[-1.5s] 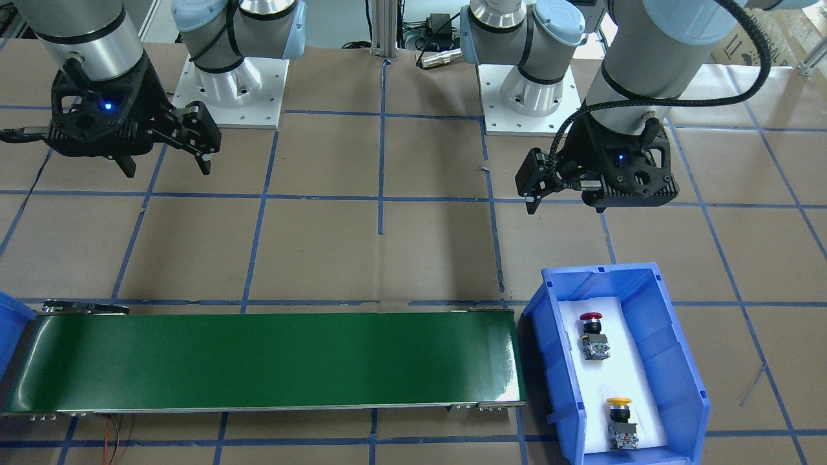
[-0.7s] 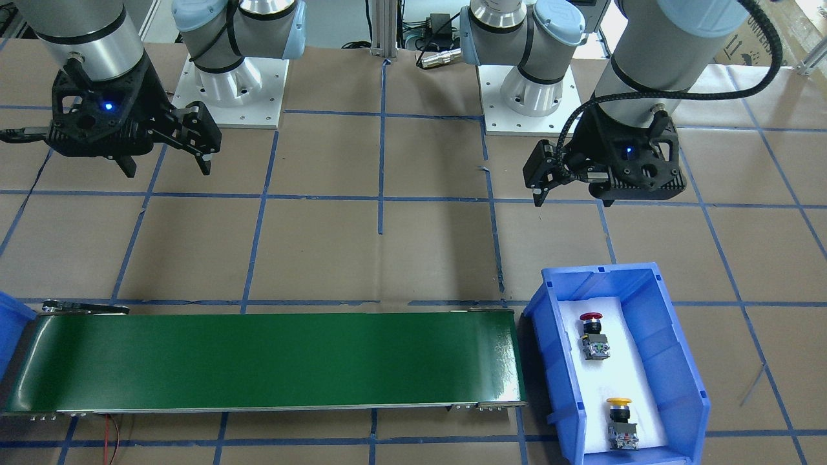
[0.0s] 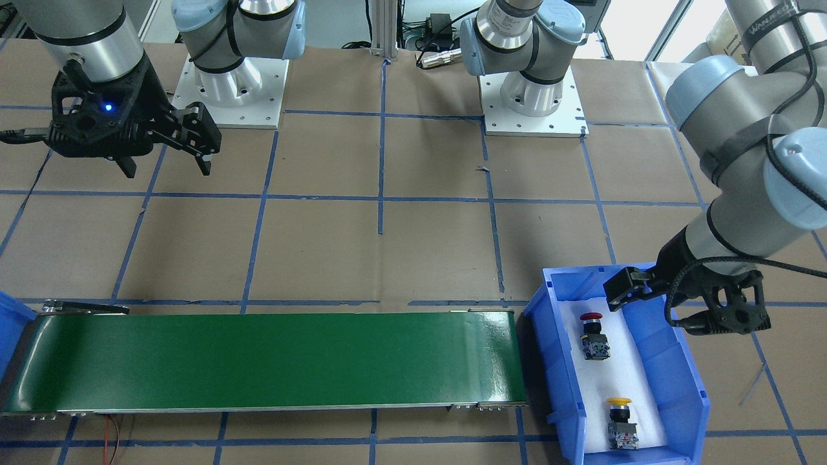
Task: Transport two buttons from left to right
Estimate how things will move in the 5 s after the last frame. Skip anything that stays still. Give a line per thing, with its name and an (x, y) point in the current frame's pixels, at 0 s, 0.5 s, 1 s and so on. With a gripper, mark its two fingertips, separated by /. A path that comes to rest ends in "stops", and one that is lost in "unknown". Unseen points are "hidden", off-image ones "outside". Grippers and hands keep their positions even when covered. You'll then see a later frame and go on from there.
red-capped push button: (593, 337) (593, 337) (593, 337) (593, 337) (593, 337) (596, 332) (605, 317) (615, 297) (627, 252) (550, 275) (495, 313)
robot's left gripper: (666, 300)/(611, 304) (646, 340)/(596, 346) (630, 340)/(583, 346) (621, 340)/(578, 345) (615, 341)/(575, 346) (605, 342)/(577, 345) (606, 336)/(586, 340) (630, 299)/(608, 303) (620, 246)/(597, 252) (531, 278)/(507, 284) (490, 329)/(467, 334)

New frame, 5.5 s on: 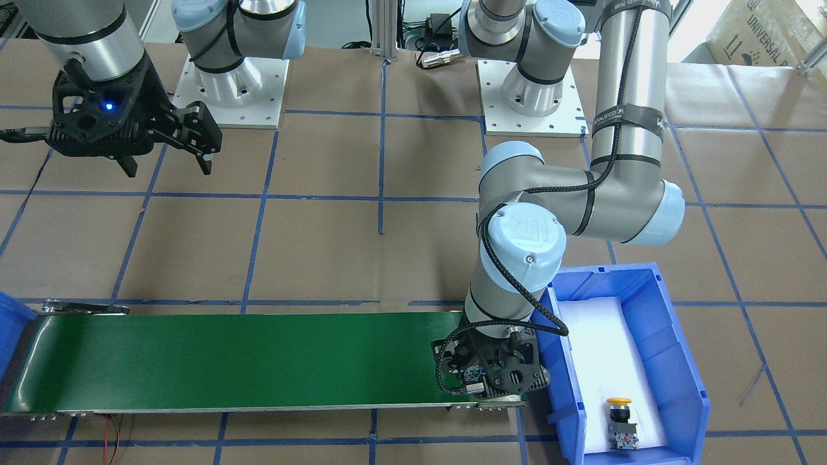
red-capped push button: (472, 369) (462, 372) (452, 375) (442, 378) (433, 378) (424, 378) (416, 378) (408, 378) (399, 378) (391, 379) (383, 379)
robot's left gripper: (483, 367)/(460, 372) (485, 373)/(448, 379) (536, 349)/(478, 354) (664, 322)/(604, 321) (685, 356)/(629, 352) (672, 385)/(619, 383) (666, 398)/(615, 397) (656, 400)/(606, 400) (649, 405)/(600, 406) (651, 415)/(602, 416) (646, 420)/(603, 421)

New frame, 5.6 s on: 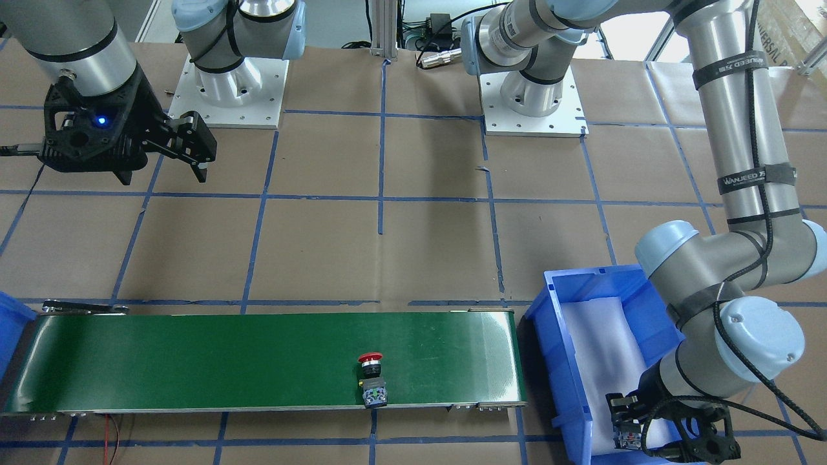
red-capped push button: (372, 380) (364, 380) (355, 380) (347, 380) (339, 380) (331, 380) (323, 380) (316, 380) (308, 380) (300, 380) (290, 380)
yellow-capped push button: (627, 424) (643, 385) (628, 347) (596, 309) (558, 315) (518, 338) (494, 348) (486, 347) (477, 345) (470, 345) (463, 345)
robot's left gripper: (637, 417)/(615, 419) (652, 387)/(629, 389) (670, 314)/(644, 316) (628, 278)/(602, 280) (545, 311)/(521, 314) (518, 336)/(495, 339) (509, 342)/(484, 345) (533, 339)/(481, 346) (587, 292)/(529, 301) (638, 219)/(576, 229) (637, 187)/(575, 196)
robot's right gripper: (202, 180)/(134, 182) (203, 180)/(134, 182) (204, 183)/(136, 186) (210, 221)/(143, 224) (249, 282)/(188, 288) (290, 343)/(229, 348) (310, 379)/(250, 385) (322, 398)/(262, 404) (325, 405)/(266, 412) (325, 409)/(270, 416) (303, 413)/(286, 416)

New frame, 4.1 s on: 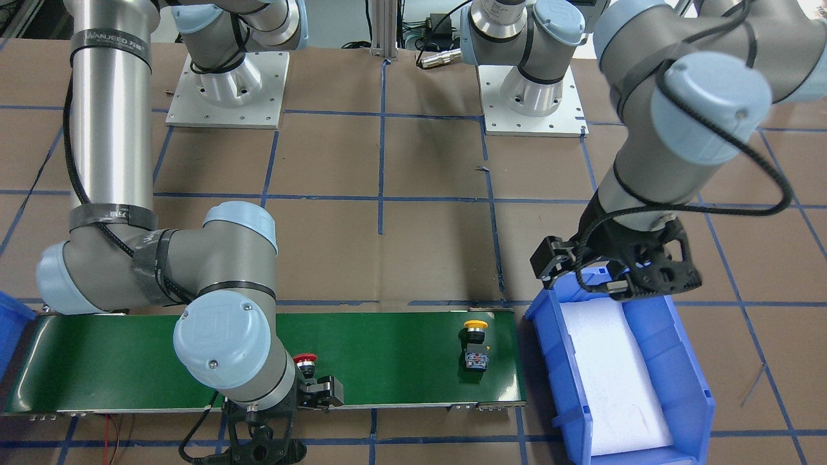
red-capped push button: (306, 380) (298, 380) (288, 380) (278, 380) (269, 380) (259, 380) (253, 380) (247, 380) (189, 379) (116, 378) hidden
yellow-capped push button: (476, 345) (468, 345) (462, 345) (455, 345) (447, 345) (439, 345) (432, 345) (425, 346) (416, 346) (407, 346) (399, 347)
robot's left gripper: (604, 276)/(545, 286) (642, 203)/(579, 213) (634, 187)/(572, 196) (629, 193)/(567, 198) (626, 190)/(563, 191) stops
robot's right gripper: (325, 406)/(267, 412) (324, 410)/(271, 416) (294, 414)/(283, 416) (233, 416)/(227, 417) (243, 409)/(200, 418) (265, 407)/(204, 415) (279, 400)/(221, 407) (266, 394)/(227, 402) (224, 398)/(198, 405) (103, 388)/(74, 398) outside

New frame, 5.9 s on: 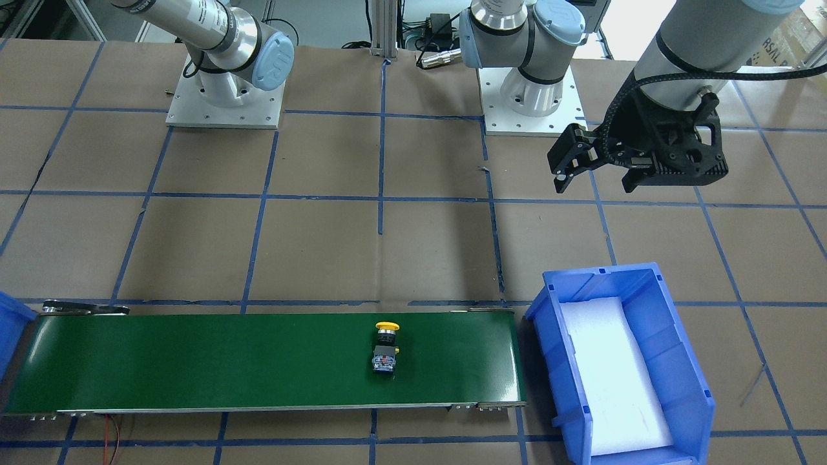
yellow-capped push button: (385, 347) (377, 347) (369, 347) (360, 347) (351, 347) (344, 347) (336, 348) (326, 349) (317, 349) (309, 349) (301, 349)
robot's right gripper: outside outside outside outside outside outside outside outside outside (123, 390)/(79, 398) (221, 382)/(181, 383)

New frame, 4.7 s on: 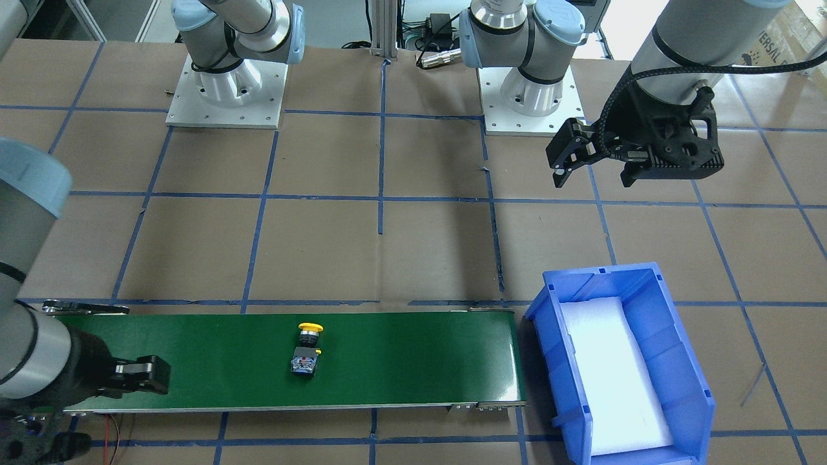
yellow-capped push button: (306, 349) (298, 349) (290, 350) (283, 350) (273, 350) (263, 350) (254, 349) (244, 343) (235, 341) (227, 341) (218, 341)
robot's right gripper: (159, 387)/(116, 392) (242, 380)/(204, 380) (283, 380)/(246, 380) (290, 385)/(254, 385) (274, 387)/(238, 388) (272, 384)/(236, 385) (258, 383)/(223, 384) (247, 373)/(223, 374) (242, 376)/(220, 377) (246, 378)/(192, 378) (231, 371)/(179, 371)

